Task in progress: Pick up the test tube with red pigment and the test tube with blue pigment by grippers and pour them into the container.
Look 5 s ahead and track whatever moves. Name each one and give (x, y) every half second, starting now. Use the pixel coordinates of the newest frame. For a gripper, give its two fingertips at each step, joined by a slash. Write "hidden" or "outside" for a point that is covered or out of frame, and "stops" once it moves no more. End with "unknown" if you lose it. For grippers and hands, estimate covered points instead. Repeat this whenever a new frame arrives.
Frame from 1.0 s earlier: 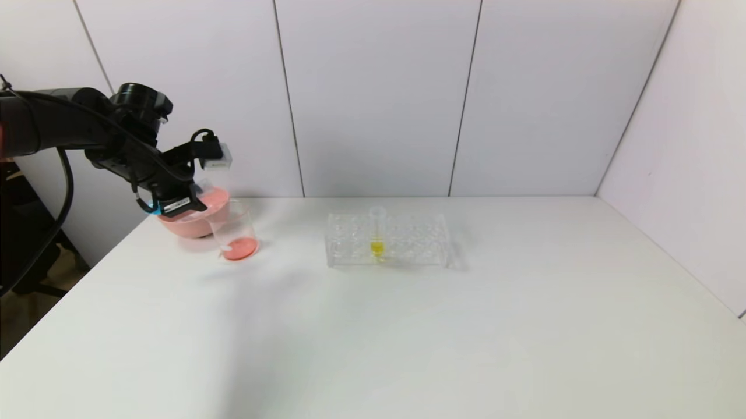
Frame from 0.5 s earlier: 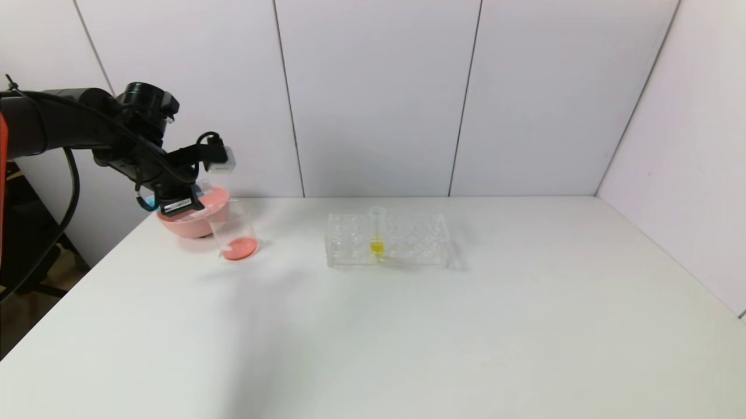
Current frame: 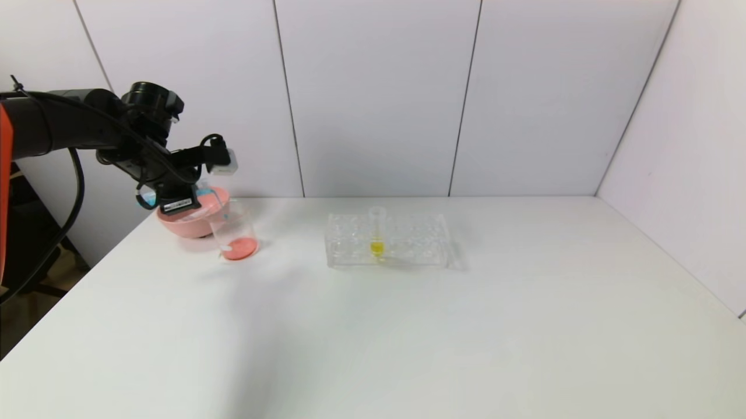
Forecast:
test tube with blue pigment: (176, 194) (175, 194) (173, 193) (169, 190) (169, 189) (177, 187) (170, 181) (147, 194) (134, 206) (148, 189) (177, 189)
robot's left gripper: (193, 191)/(197, 203) (192, 192)/(195, 204) (188, 192)/(190, 205) (185, 189)/(186, 202) (188, 183)/(189, 197) (199, 187)/(202, 199) (194, 153)/(207, 159) (166, 163)/(183, 164) (130, 181)/(148, 178) (140, 160)/(157, 157) (164, 159)/(178, 157)

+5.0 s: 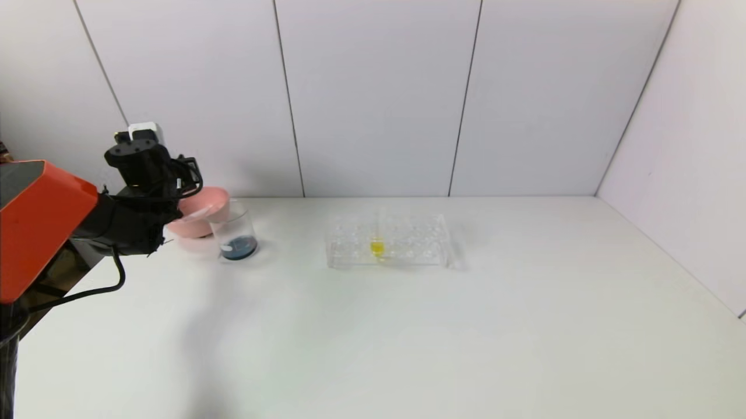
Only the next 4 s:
test tube with blue pigment: (177, 189) (185, 191) (196, 206) stops
robot's left gripper: (164, 159)/(178, 157) (166, 164)/(185, 161) (152, 158)/(200, 150) (182, 141)/(232, 138) (121, 135)/(184, 135) outside/(0, 172) outside outside outside

